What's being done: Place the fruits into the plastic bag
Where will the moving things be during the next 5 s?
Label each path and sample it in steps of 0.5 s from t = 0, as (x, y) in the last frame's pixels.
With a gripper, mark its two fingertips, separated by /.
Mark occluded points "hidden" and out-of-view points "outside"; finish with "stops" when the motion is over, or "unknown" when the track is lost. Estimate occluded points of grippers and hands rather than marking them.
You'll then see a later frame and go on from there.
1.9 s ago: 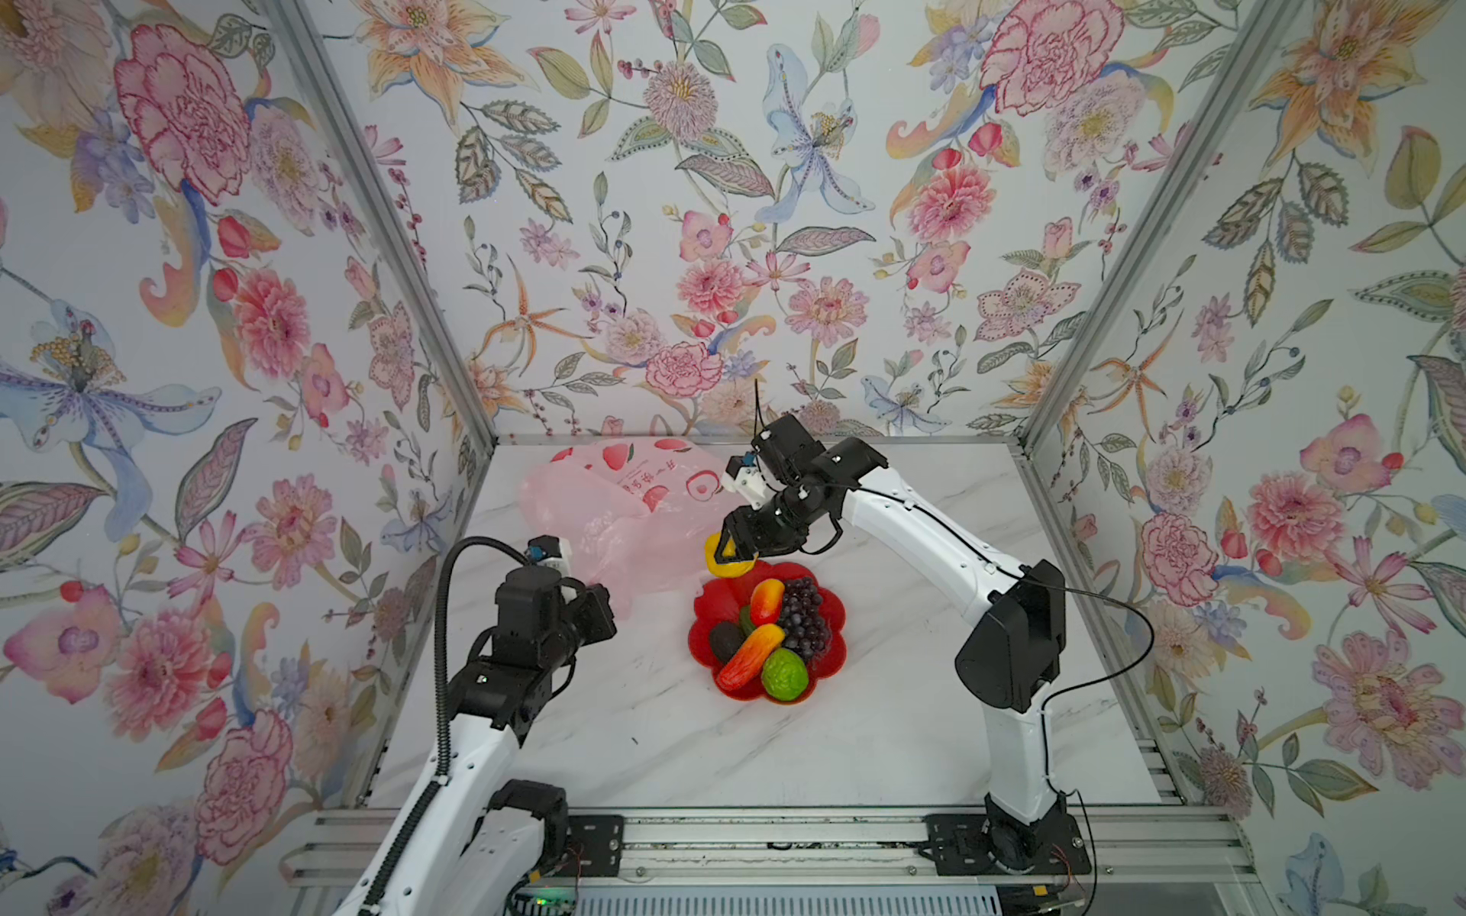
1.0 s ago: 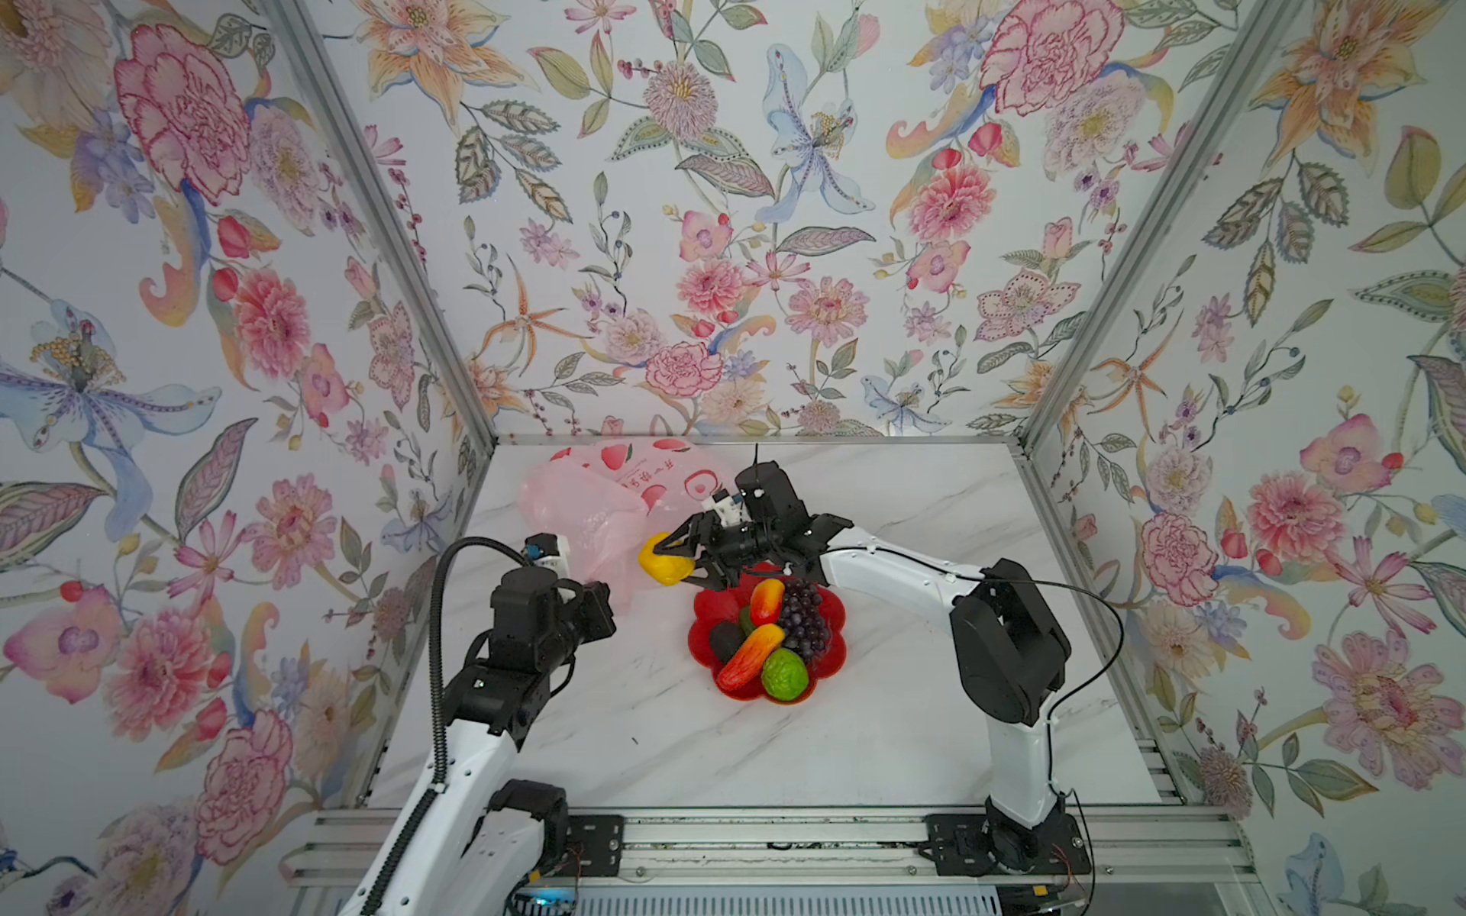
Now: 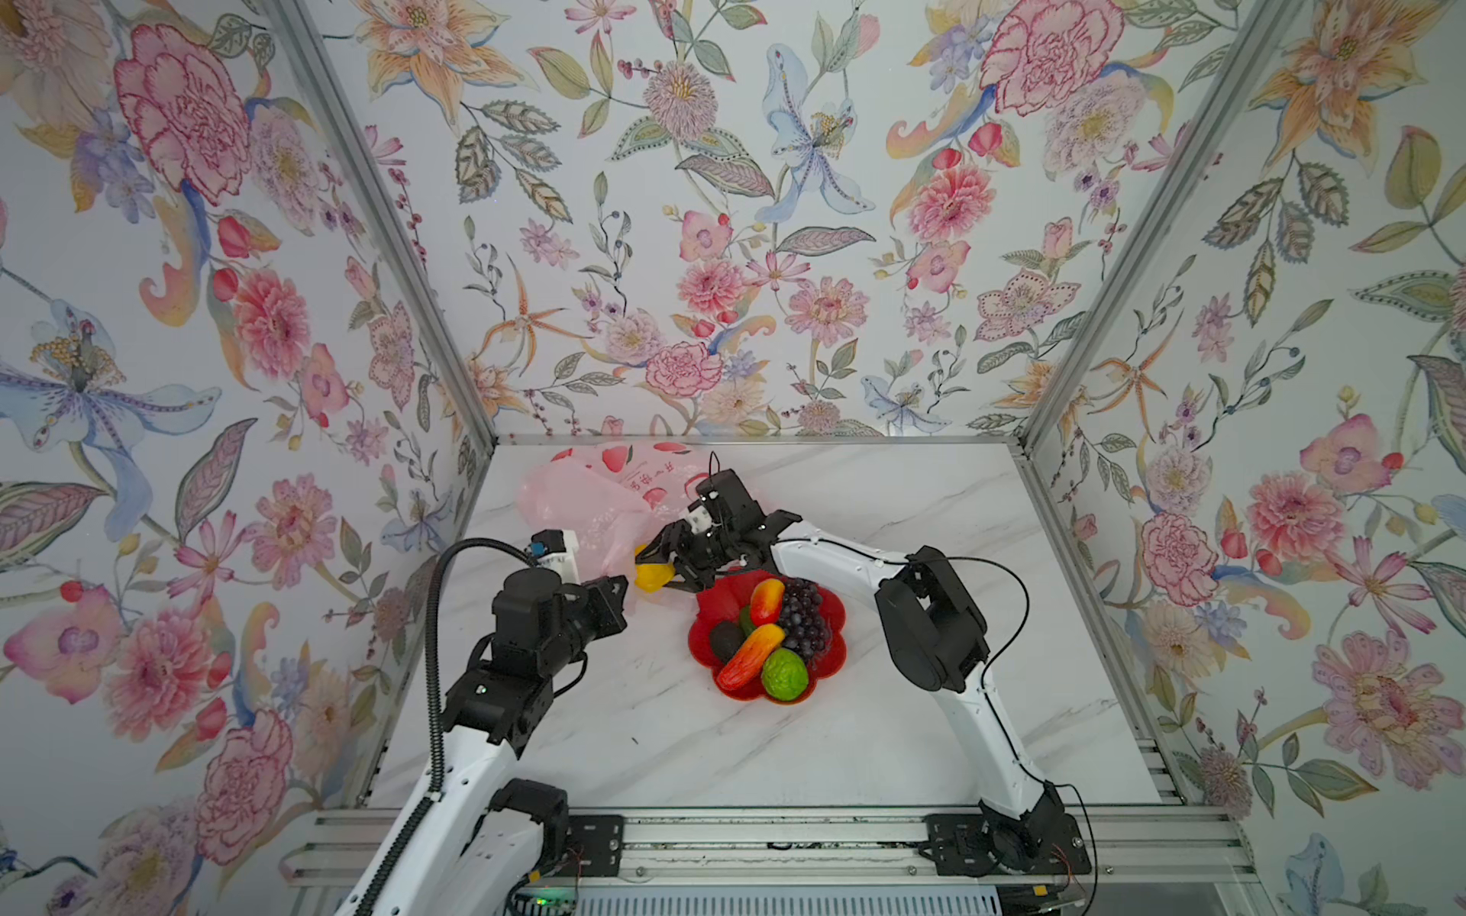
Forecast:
yellow lemon: (653, 570) (654, 547) (663, 516) (669, 506) (672, 514) stops
robot's right gripper: (637, 560)/(656, 580) (631, 531)/(658, 567) (638, 497)/(661, 536) (665, 466)/(693, 498) (693, 482)/(742, 491) (761, 622)/(818, 606) (756, 671)/(811, 648) (763, 685)/(812, 664) (762, 687)/(805, 669) (772, 690)/(805, 676) (789, 672)/(822, 664)

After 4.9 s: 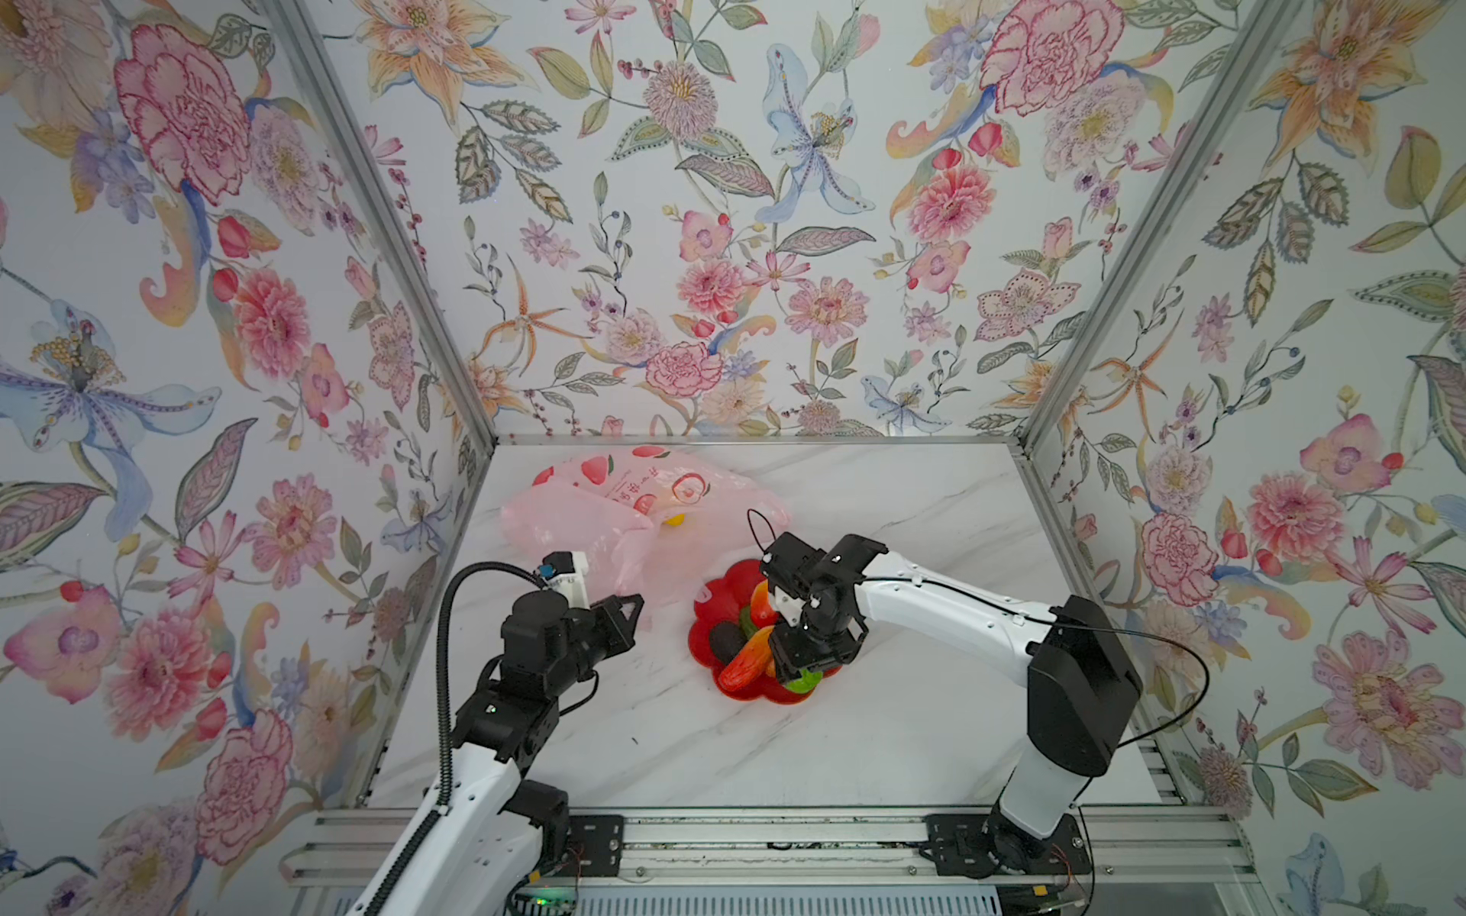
round green fruit: (797, 669) (820, 609) (779, 575) (709, 567) (687, 559) hidden hidden hidden hidden hidden hidden
robot's right gripper: (781, 679)/(815, 668) (799, 607)/(829, 618) (761, 563)/(777, 589) (689, 557)/(707, 582) (663, 551)/(681, 575) (638, 550)/(659, 576) (630, 539)/(655, 573) (638, 540)/(665, 572) (666, 534)/(700, 562) (731, 605)/(781, 620) (747, 642)/(805, 660)

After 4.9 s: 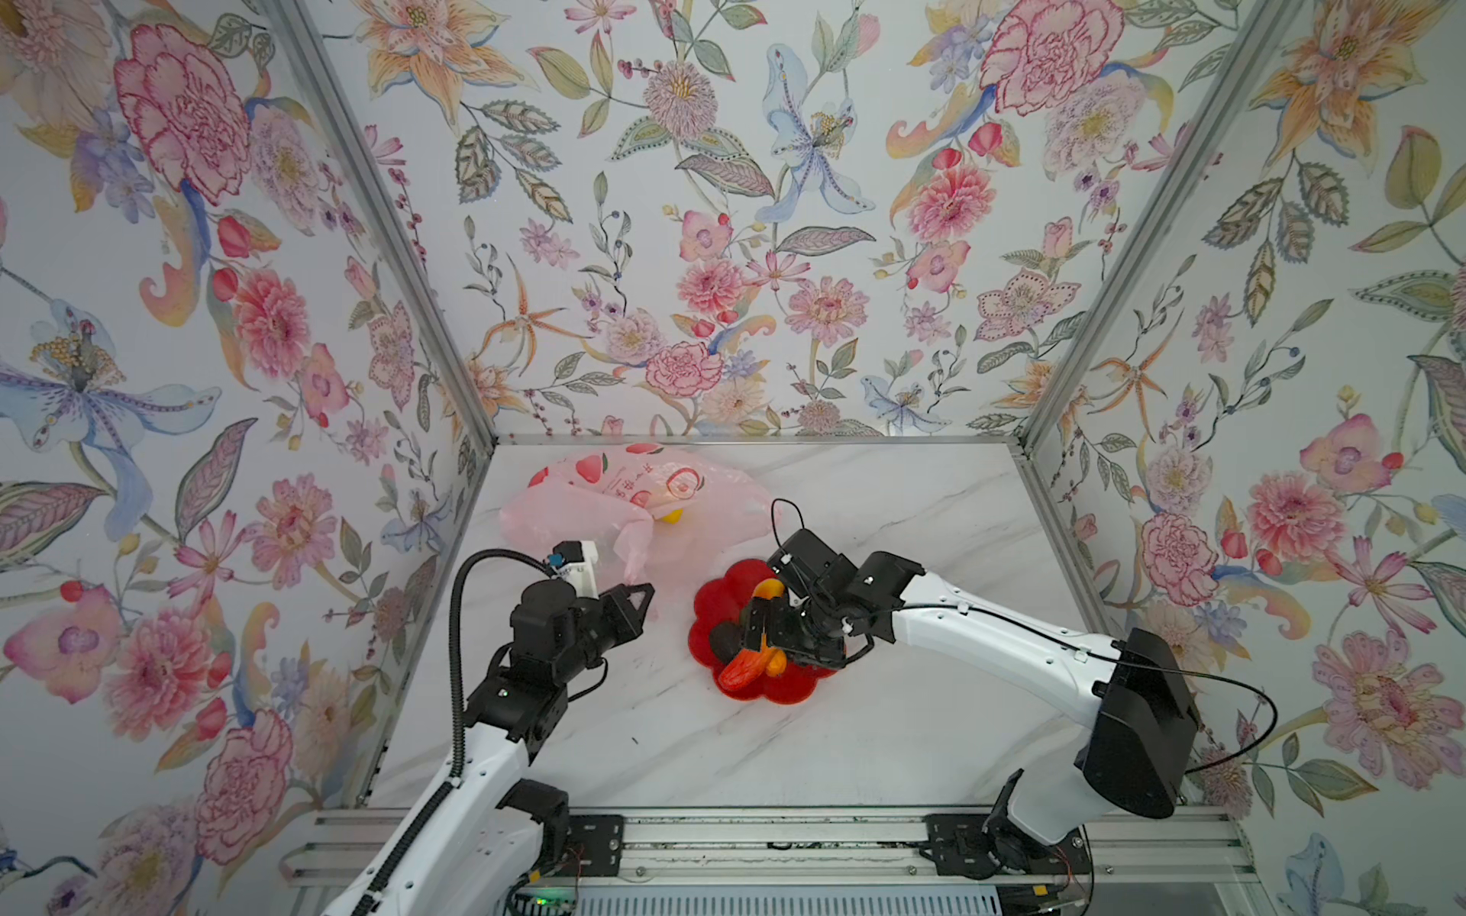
long red-orange mango: (749, 657) (749, 657) (749, 657) (749, 658) (750, 650) (744, 600) (728, 566) (697, 554) (667, 543) hidden hidden
robot's left gripper: (652, 589)/(653, 588) (651, 588)/(652, 587) (650, 592)/(651, 591) (651, 593)/(652, 593) (651, 595)/(653, 594) (651, 594)/(652, 594) (650, 591)/(651, 591) (655, 591)/(656, 590) (658, 580)/(659, 580) (674, 562)/(675, 561) (674, 562)/(675, 562)
robot's right gripper: (742, 642)/(800, 656) (748, 644)/(805, 672) (739, 641)/(783, 666) (738, 648)/(772, 667) (743, 652)/(763, 664) (747, 602)/(765, 614) (703, 556)/(717, 568) (656, 549)/(668, 562) (637, 539)/(648, 554) (620, 535)/(631, 552) (611, 509)/(633, 548)

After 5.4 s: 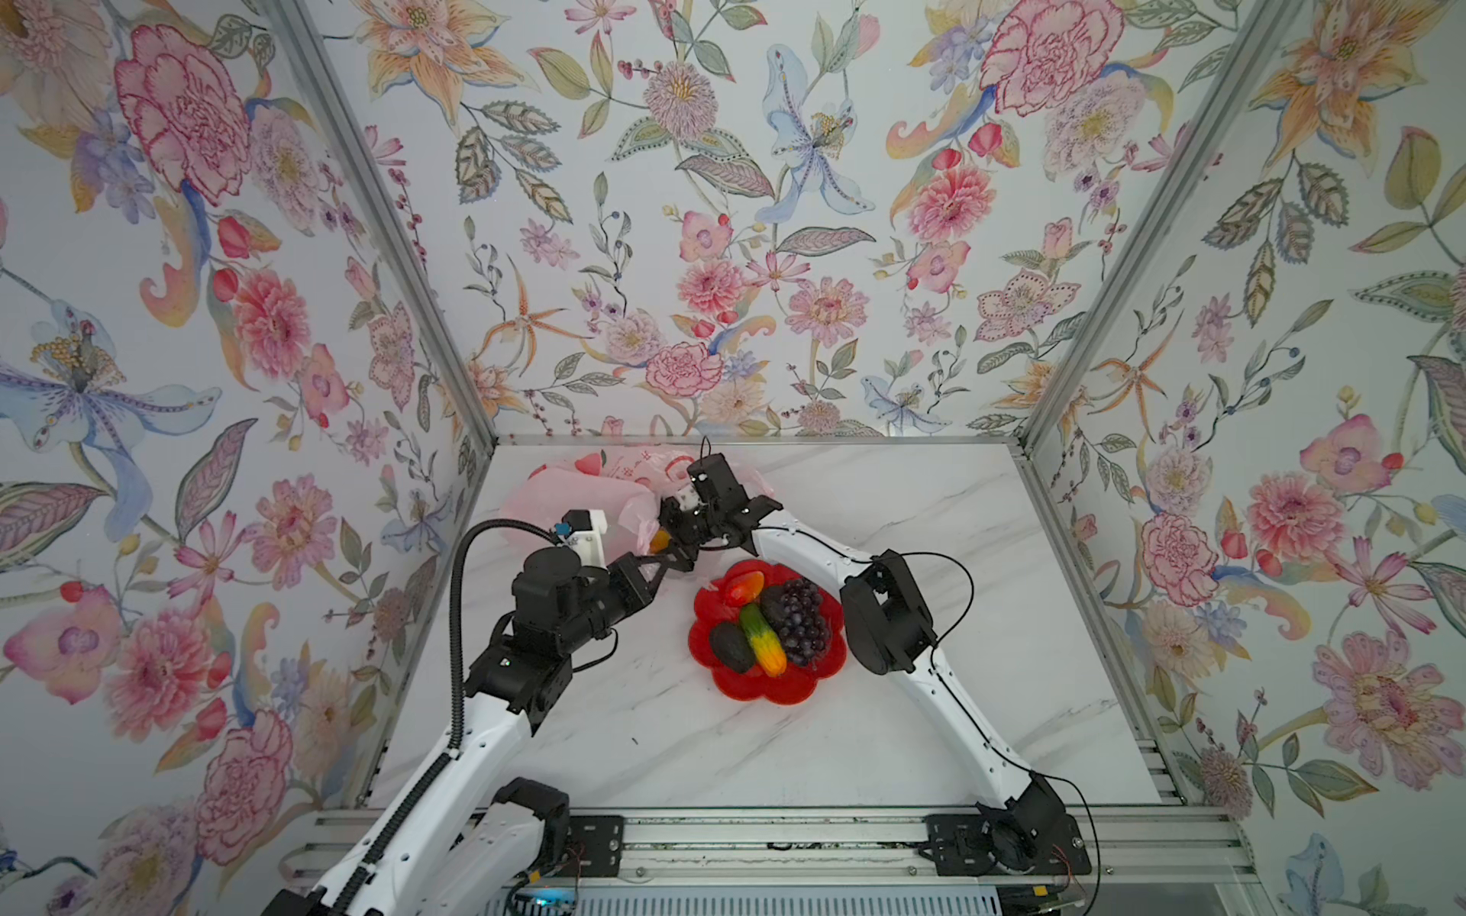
robot's left gripper: (667, 560)/(668, 559) (660, 566)/(661, 565) (654, 575)/(655, 574) (646, 585)/(647, 584) (642, 594)/(643, 594) stops
robot's right gripper: (619, 525)/(649, 558) (627, 511)/(666, 537) (661, 523)/(704, 538) (718, 527)/(765, 530) (788, 608)/(845, 599) (788, 623)/(843, 613) (785, 620)/(832, 617) (779, 623)/(819, 622) (782, 622)/(810, 623) (791, 620)/(814, 623) (804, 613)/(823, 618)

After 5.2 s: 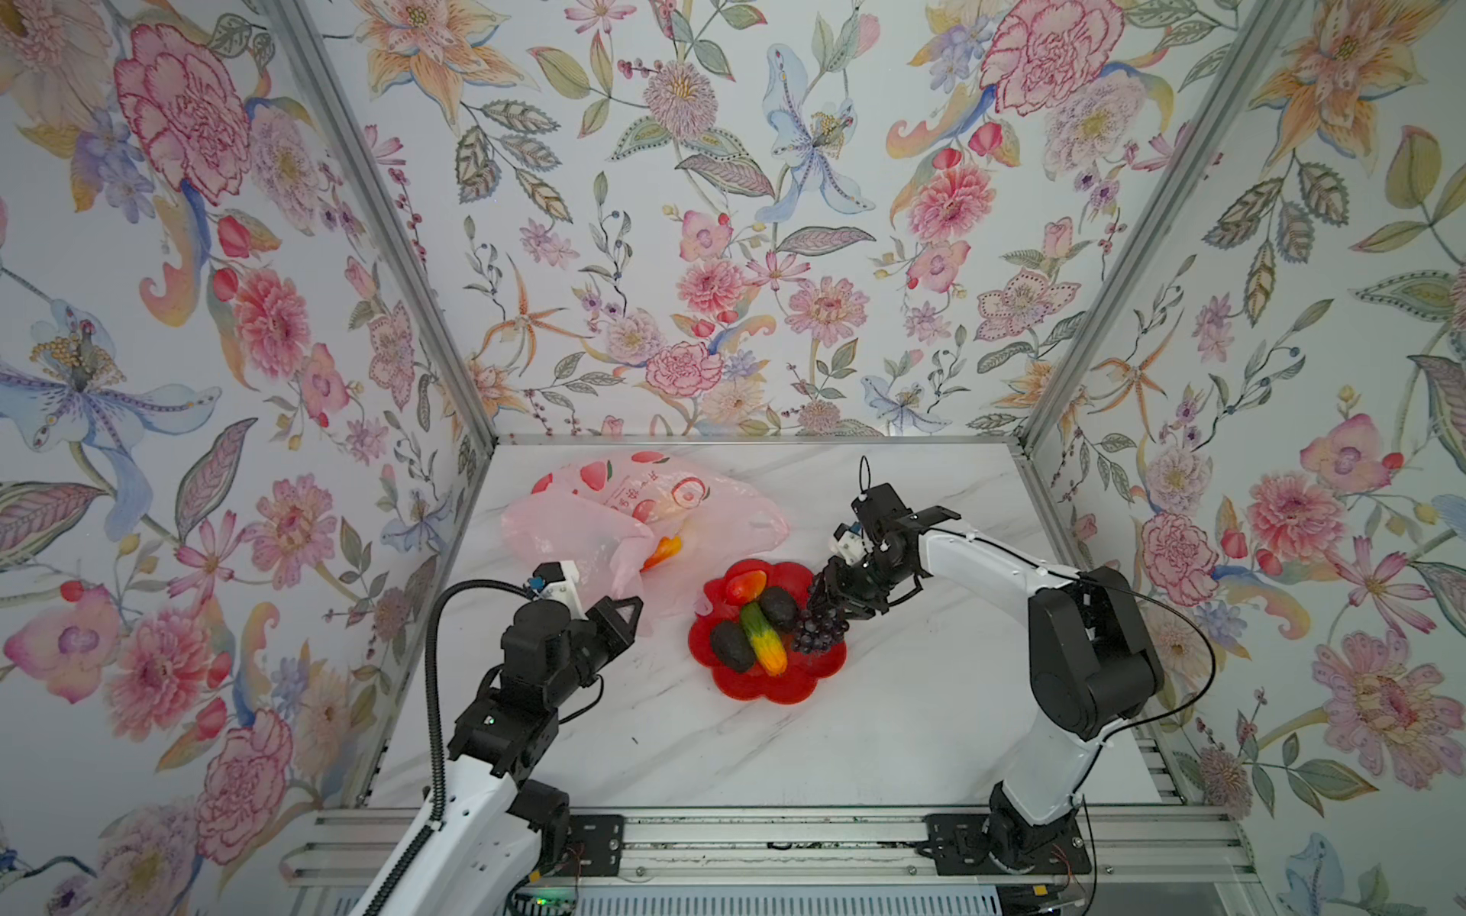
purple grape bunch: (820, 616) (789, 589) (758, 561) (698, 570) (672, 563) (675, 535) (678, 513) (679, 517) (680, 534) stops
robot's left gripper: (640, 602)/(641, 601) (641, 600)/(642, 599) (645, 598)/(647, 597) (650, 582)/(651, 581) (657, 571)/(658, 570) (670, 567)/(671, 566) (666, 576)/(667, 575) stops
robot's right gripper: (809, 609)/(827, 616) (800, 575)/(811, 590) (756, 541)/(764, 558) (685, 544)/(694, 559) (652, 547)/(660, 562) (636, 514)/(642, 532) (656, 476)/(664, 507) (656, 485)/(677, 526) (664, 504)/(698, 539) (666, 482)/(703, 513) (677, 504)/(719, 529)

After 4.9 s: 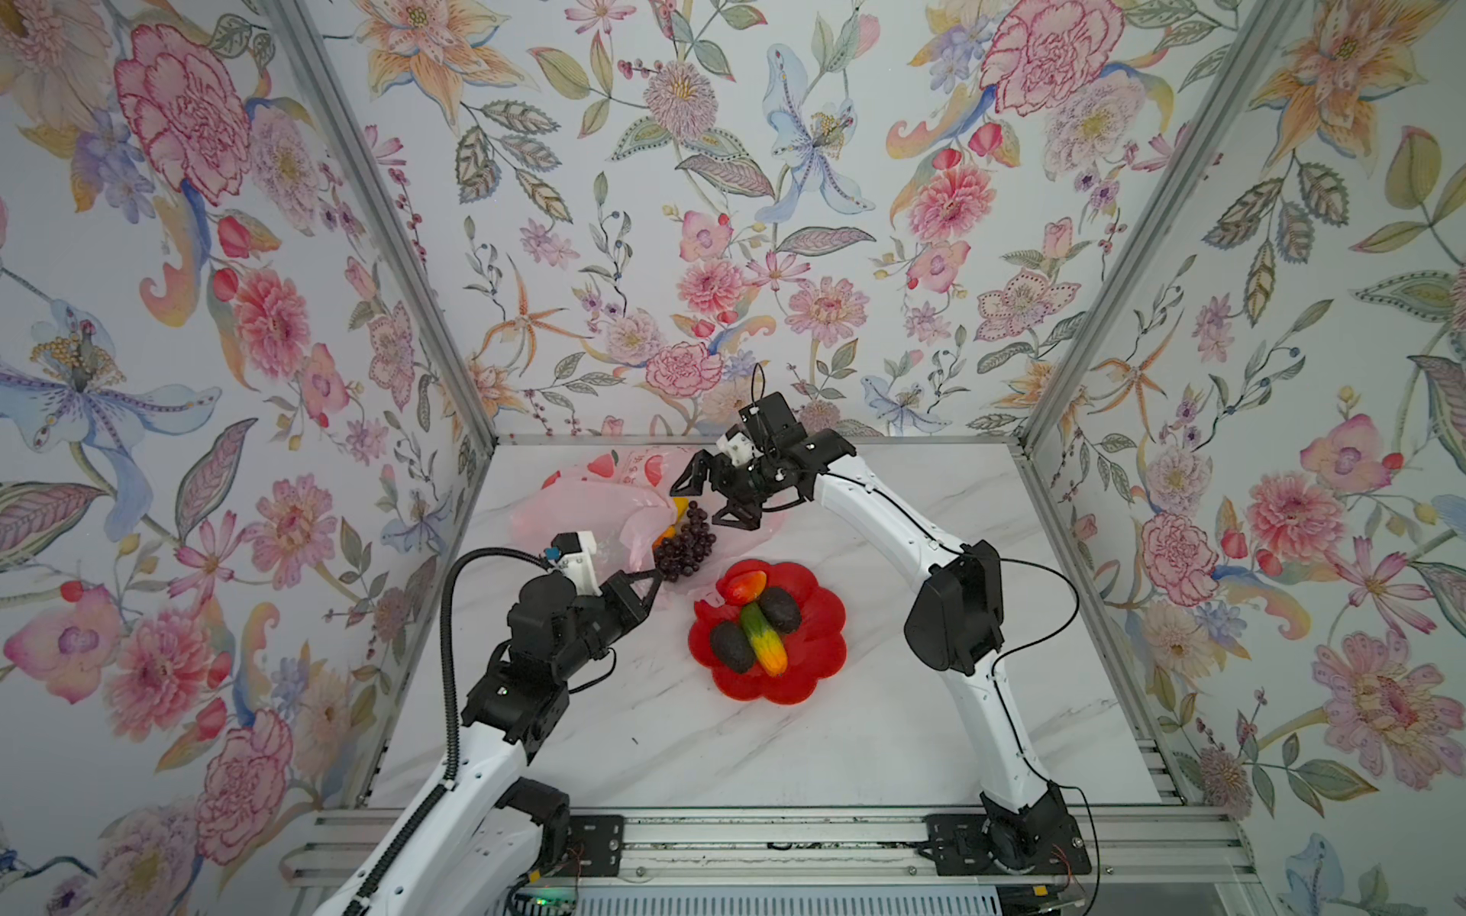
green-yellow papaya: (763, 639) (763, 639) (763, 639) (763, 639) (764, 640) (766, 641) (760, 637) (741, 628) (721, 616) (693, 592) (665, 568)
robot's left gripper: (660, 574)/(662, 574) (659, 580)/(660, 579) (662, 583)/(663, 583) (653, 586)/(654, 585) (651, 591)/(651, 590) stops
robot's right gripper: (671, 493)/(711, 520) (721, 544)/(769, 552) (745, 649)/(798, 632) (758, 670)/(800, 652) (761, 671)/(794, 657) (764, 672)/(786, 662) (775, 674)/(793, 665) (763, 667)/(780, 660) (716, 649)/(733, 646) (667, 622)/(682, 626) (643, 583)/(657, 590)

